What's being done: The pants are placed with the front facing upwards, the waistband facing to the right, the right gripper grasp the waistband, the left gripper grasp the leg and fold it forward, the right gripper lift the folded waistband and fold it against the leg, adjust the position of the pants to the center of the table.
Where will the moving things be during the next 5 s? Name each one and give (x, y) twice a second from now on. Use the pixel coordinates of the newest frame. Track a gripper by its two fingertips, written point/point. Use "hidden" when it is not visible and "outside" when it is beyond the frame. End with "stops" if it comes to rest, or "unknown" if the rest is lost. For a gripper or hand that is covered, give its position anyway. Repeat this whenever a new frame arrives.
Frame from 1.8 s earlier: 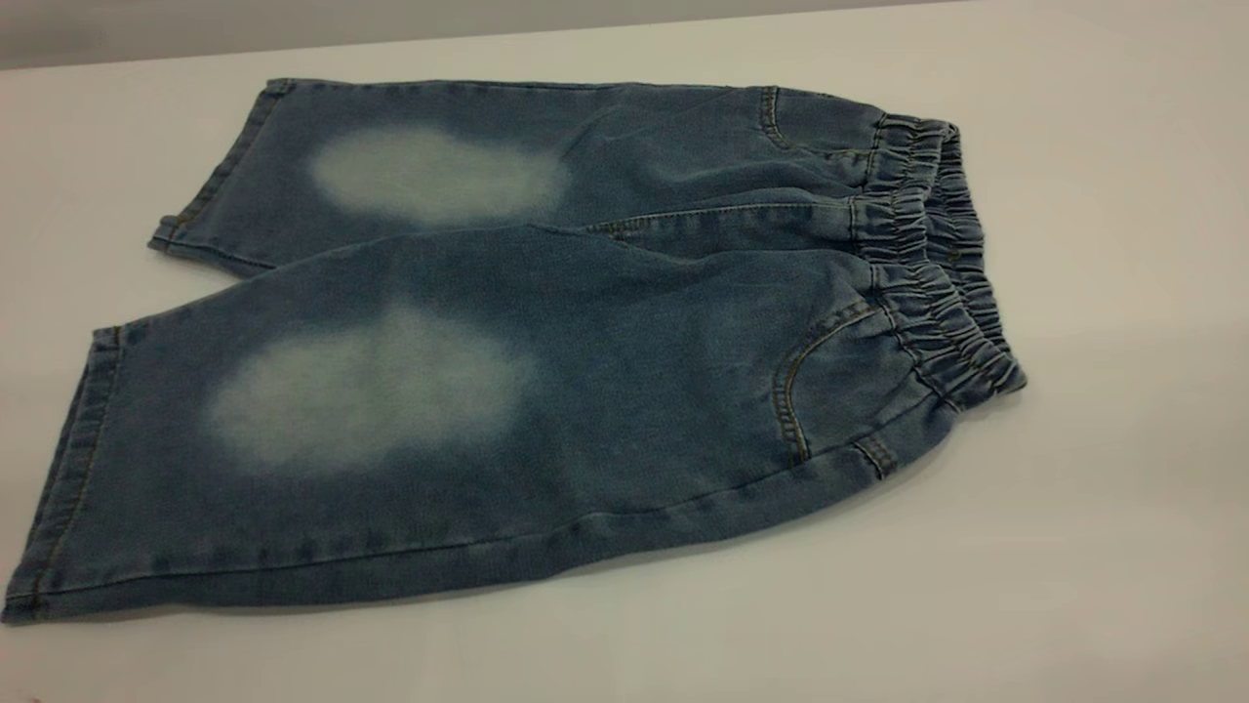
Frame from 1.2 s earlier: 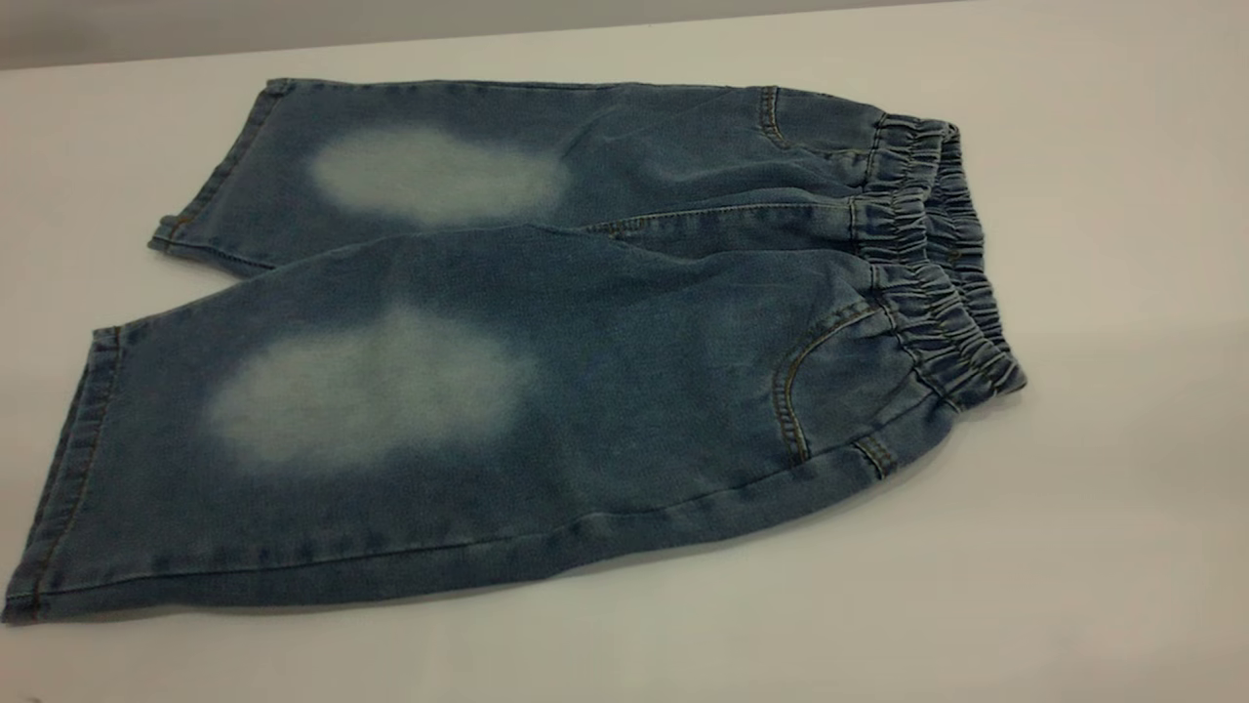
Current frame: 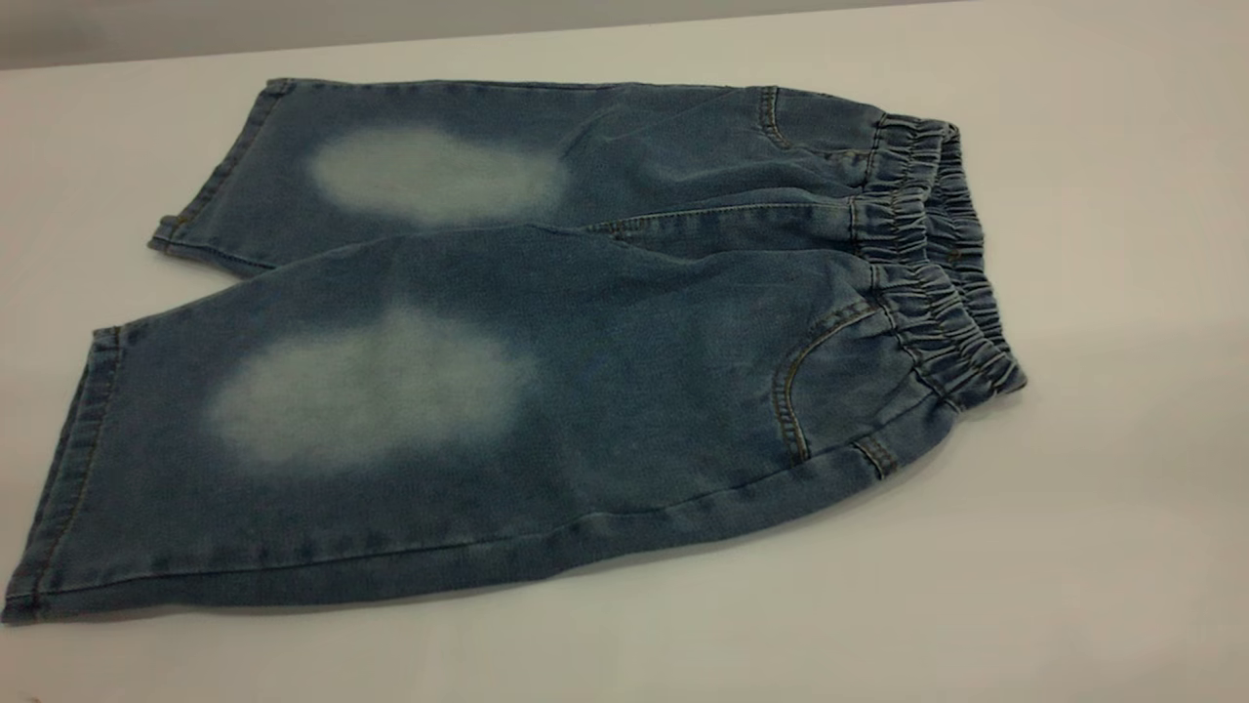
right gripper: outside outside outside outside outside (1023, 33)/(1144, 103) (956, 69)/(1056, 154) (1021, 125)/(1098, 219) (1011, 231)/(1081, 319) (991, 289)/(1063, 370) (980, 295)/(1047, 375)

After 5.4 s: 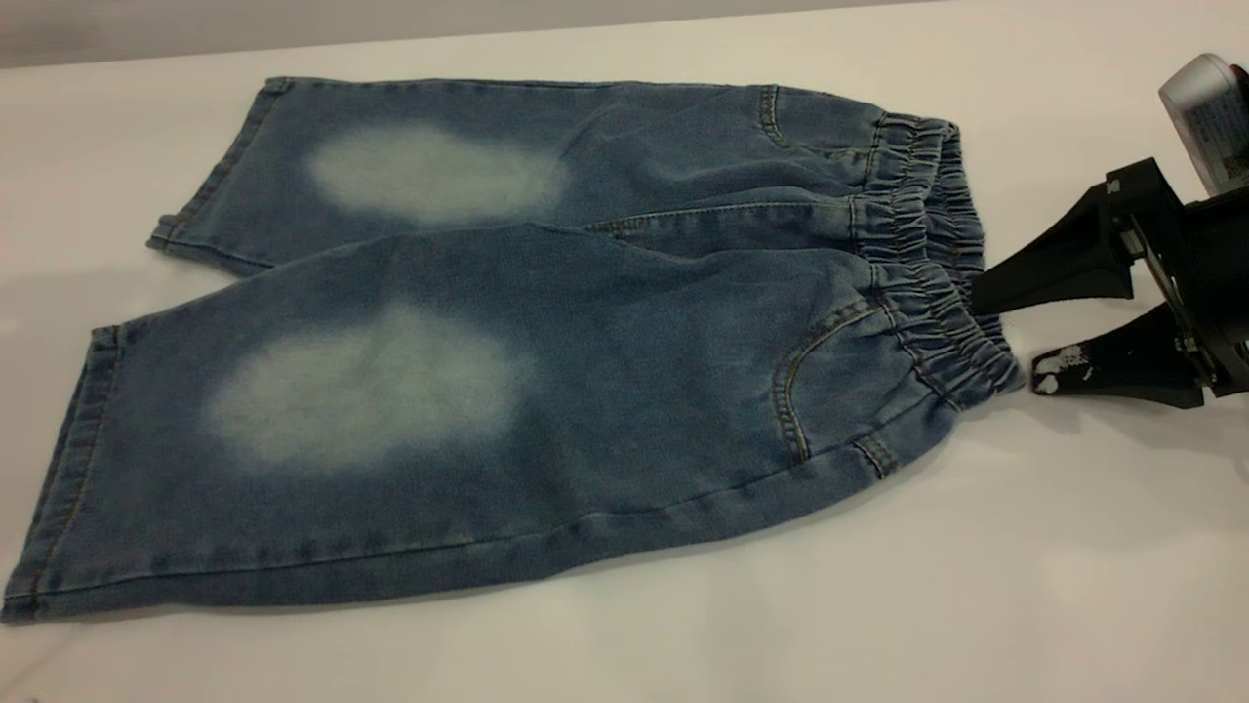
right gripper: (972, 295)/(1034, 375) (956, 302)/(1016, 382) (941, 309)/(998, 390) (946, 316)/(1002, 392) (961, 321)/(1015, 392) (962, 323)/(1015, 393) (935, 325)/(984, 402) (939, 331)/(973, 390) (942, 330)/(963, 368) (946, 312)/(958, 336) (959, 268)/(971, 294)

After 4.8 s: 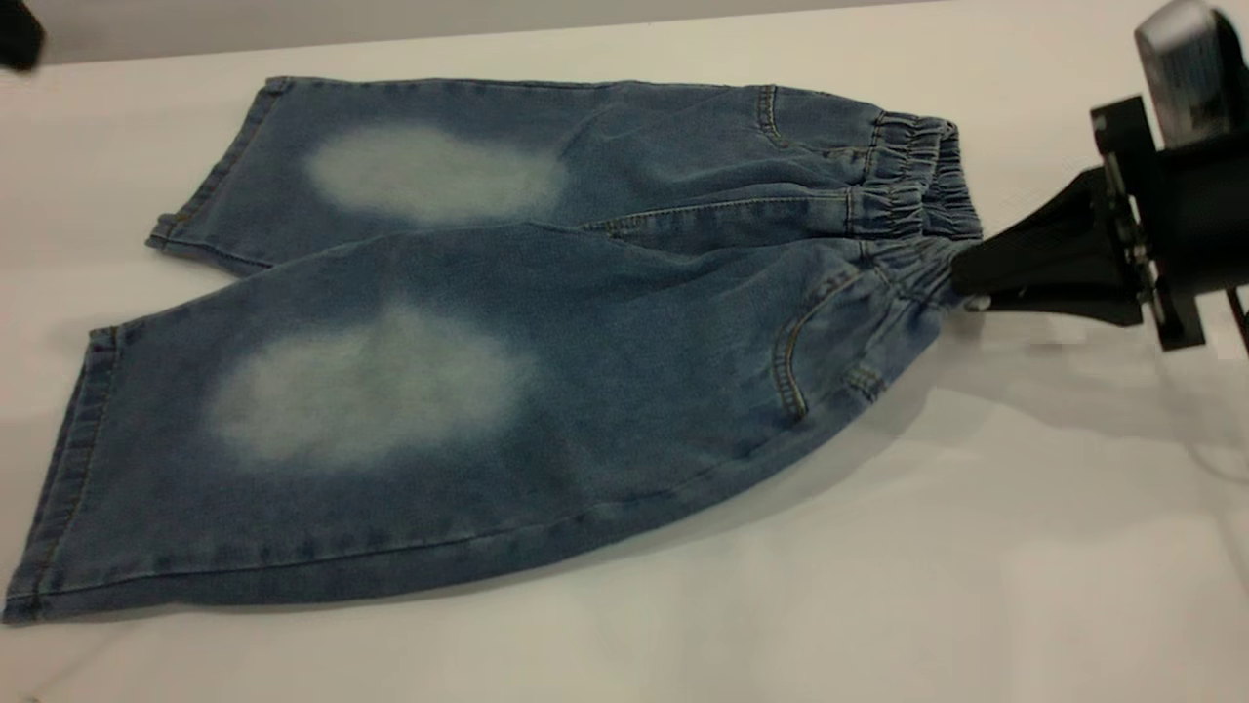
blue denim pants: (498, 334) (502, 332) (502, 332) (502, 332) (502, 332) (502, 332) (502, 332) (503, 326) (532, 276) (562, 227) (566, 178)
left gripper: (29, 59)/(0, 39) (17, 303)/(0, 290) (43, 467)/(0, 453) (33, 558)/(0, 553) (73, 597)/(6, 596) (86, 614)/(28, 605) (82, 592)/(57, 590) (71, 519)/(47, 515) (129, 358)/(107, 358) (187, 196)/(167, 201) outside
right gripper: (952, 271)/(964, 297) (968, 264)/(982, 289) (968, 269)/(982, 295) (968, 271)/(982, 297) (968, 271)/(982, 297) (968, 271)/(982, 297) (968, 271)/(982, 297) (964, 262)/(978, 287) (966, 210)/(978, 236) (968, 159)/(978, 184) (969, 97)/(978, 118)

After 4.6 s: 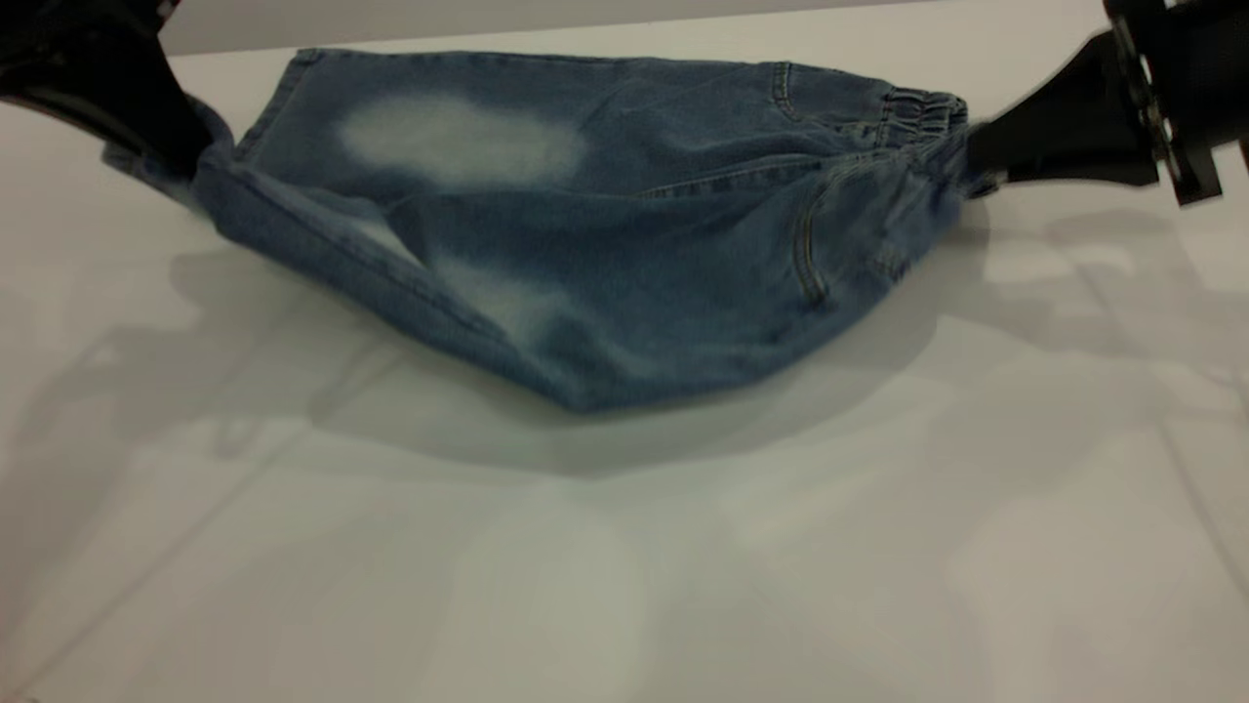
blue denim pants: (568, 217) (565, 169) (563, 121) (566, 93) (574, 76) (577, 76) (580, 89) (576, 108) (569, 121) stops
left gripper: (199, 164)/(179, 170) outside outside outside outside outside outside (265, 9)/(235, 13) (269, 8)/(228, 12) outside outside
right gripper: (968, 148)/(978, 174) (969, 84)/(979, 104) (970, 19)/(980, 34) (970, 0)/(980, 10) outside outside outside outside (998, 0)/(1022, 12) (994, 11)/(1031, 47) (978, 36)/(1040, 120)

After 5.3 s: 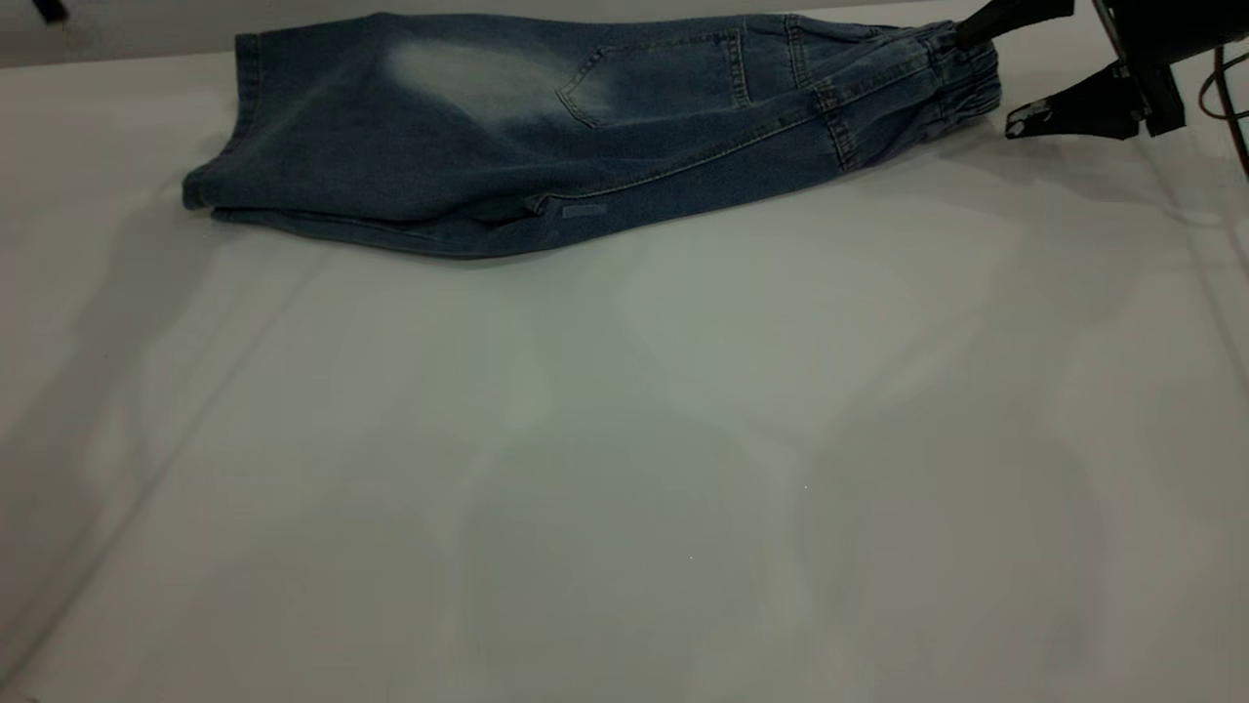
blue denim pants: (568, 129) (568, 129) (568, 129) (568, 129) (568, 129) (567, 127) (566, 121) (564, 114) (544, 110) (518, 105) (503, 103)
left gripper: outside outside outside outside outside outside outside (603, 133)/(541, 113) (602, 144)/(542, 125) (601, 156)/(544, 137) (586, 107)/(523, 84)
right gripper: (956, 35)/(1007, 123) (956, 23)/(1006, 112) (953, 25)/(999, 105) (946, 48)/(983, 105) (939, 71)/(967, 104) (939, 74)/(960, 89) (950, 40)/(969, 50) (962, 7)/(978, 10) outside outside outside

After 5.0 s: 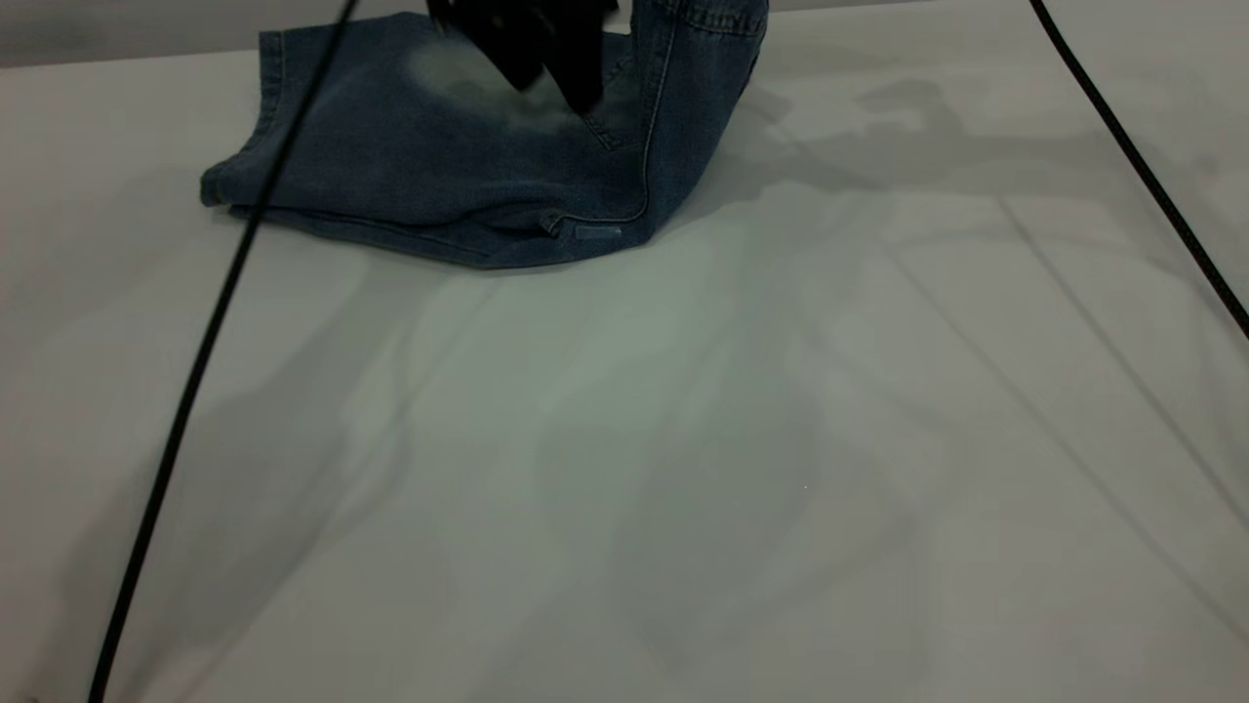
blue denim pants: (503, 103) (503, 103) (499, 102) (480, 104) (465, 113) (459, 123) (454, 131) (450, 140) (441, 146) (430, 150) (429, 150)
left gripper: (586, 107)/(523, 84) (479, 87)/(417, 60) (443, 132)/(383, 105) (445, 165)/(386, 140) (420, 99)/(358, 71) (398, 41)/(334, 10) outside outside outside outside outside

